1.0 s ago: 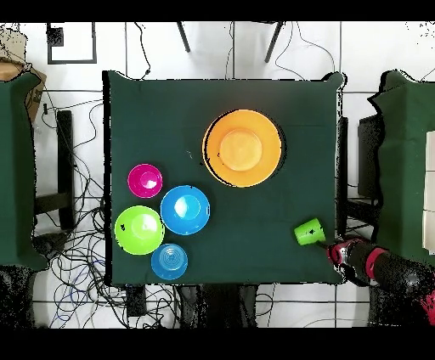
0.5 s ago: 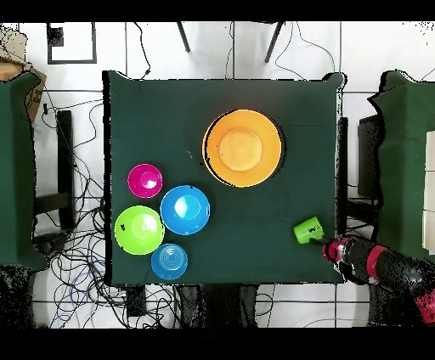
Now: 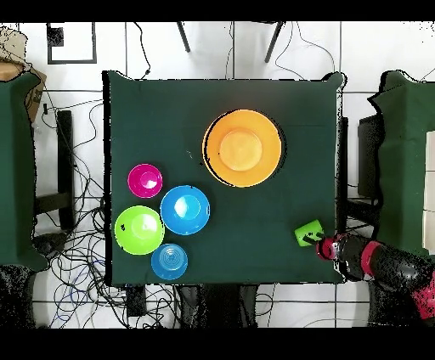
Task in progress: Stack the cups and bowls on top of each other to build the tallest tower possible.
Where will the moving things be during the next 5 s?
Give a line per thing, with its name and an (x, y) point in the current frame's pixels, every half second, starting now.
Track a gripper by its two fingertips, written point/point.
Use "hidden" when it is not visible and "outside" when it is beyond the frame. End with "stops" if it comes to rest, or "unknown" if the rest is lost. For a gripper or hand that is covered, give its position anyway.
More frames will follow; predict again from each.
robot gripper: (303, 238)/(307, 233) (297, 234)/(309, 229) (296, 234)/(308, 230) (296, 235)/(308, 230) (293, 237)/(302, 233) (285, 239)/(296, 235) (282, 240)/(293, 236) (283, 242)/(294, 238) (283, 247)/(293, 243) (287, 249)/(296, 246) (297, 248)/(306, 245)

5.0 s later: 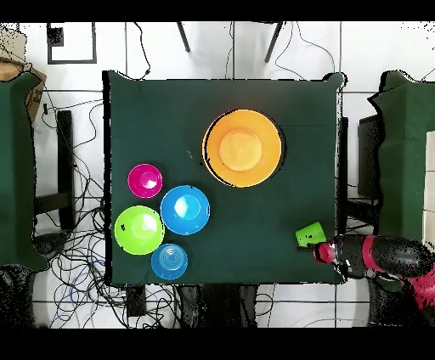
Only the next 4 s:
robot gripper: (297, 248)/(306, 245) (303, 247)/(312, 245) (308, 248)/(318, 245) (318, 250)/(327, 247) (326, 248)/(334, 244) (331, 244)/(339, 240) (331, 244)/(339, 239) (326, 243)/(334, 240) (322, 243)/(331, 240)

